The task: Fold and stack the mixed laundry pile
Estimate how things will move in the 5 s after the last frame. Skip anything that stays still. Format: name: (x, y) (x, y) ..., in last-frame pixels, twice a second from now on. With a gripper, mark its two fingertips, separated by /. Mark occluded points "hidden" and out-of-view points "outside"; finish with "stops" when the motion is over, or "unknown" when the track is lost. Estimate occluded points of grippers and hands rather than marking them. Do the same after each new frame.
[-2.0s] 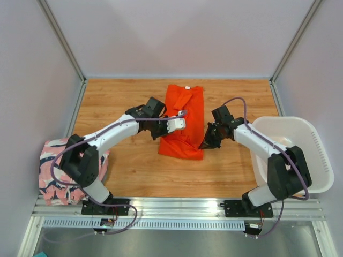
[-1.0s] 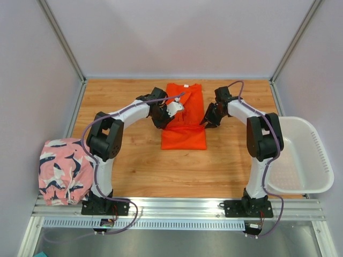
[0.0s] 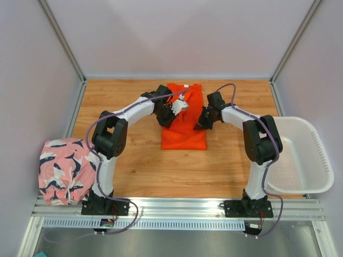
orange t-shirt: (184, 117) (184, 116) (185, 115) (185, 115) (184, 118) (181, 135) (175, 151) (173, 147) (173, 140) (174, 138) (174, 137)
robot's left gripper: (170, 128)/(170, 128) (168, 119)/(169, 121) (165, 137)/(164, 148) (165, 136)/(164, 145) (165, 144)/(165, 144) (158, 161)/(158, 161) (150, 159)/(150, 159) (154, 132)/(154, 132) (156, 125)/(157, 125) (145, 108)/(150, 111) (164, 126)/(164, 126)
robot's right gripper: (195, 128)/(195, 128) (199, 126)/(199, 126) (203, 136)/(210, 140) (201, 145)/(208, 149) (203, 148)/(203, 148) (204, 166)/(204, 166) (200, 157)/(200, 157) (197, 135)/(197, 135) (197, 124)/(197, 124) (199, 104)/(205, 107) (186, 127)/(186, 127)

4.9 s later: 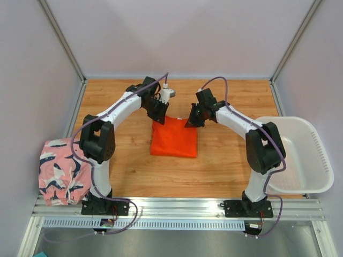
orange t-shirt: (174, 137) (175, 135) (175, 135) (175, 135) (176, 136) (162, 143) (137, 157) (123, 162) (117, 159) (105, 157) (90, 163)
robot's left gripper: (163, 124)/(164, 124) (156, 118)/(157, 118) (142, 120)/(151, 121) (150, 131)/(161, 130) (162, 134)/(162, 134) (148, 136)/(148, 136) (119, 150)/(119, 150) (117, 148)/(117, 148) (110, 143)/(110, 143) (94, 139)/(94, 139) (66, 159)/(66, 159)
robot's right gripper: (186, 126)/(186, 126) (189, 124)/(189, 124) (192, 112)/(193, 113) (197, 119)/(200, 121) (199, 118)/(201, 120) (203, 117)/(206, 118) (209, 120)/(212, 121) (214, 118)/(217, 120) (218, 121)/(221, 123) stops

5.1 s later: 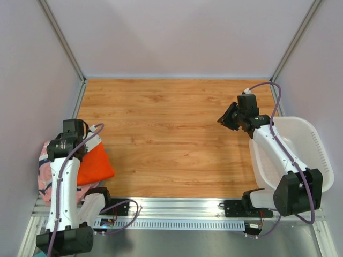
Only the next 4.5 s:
orange t-shirt: (87, 164) (76, 161) (67, 158) stops
robot's left gripper: (61, 161)/(61, 161) (52, 161)/(52, 161) (45, 152)/(45, 152) (33, 136)/(45, 144) (48, 150)/(48, 150) (47, 145)/(47, 145) (43, 136)/(45, 137) (101, 121)/(110, 128) (110, 130)/(123, 143) (113, 138)/(125, 151)
robot's right gripper: (219, 121)/(222, 123) (222, 119)/(225, 121) (224, 119)/(226, 120) (224, 118)/(227, 120) (224, 119)/(227, 121) (226, 117)/(229, 119) (226, 116)/(230, 118) (226, 113)/(233, 117) (224, 114)/(241, 122) (228, 111)/(246, 117)

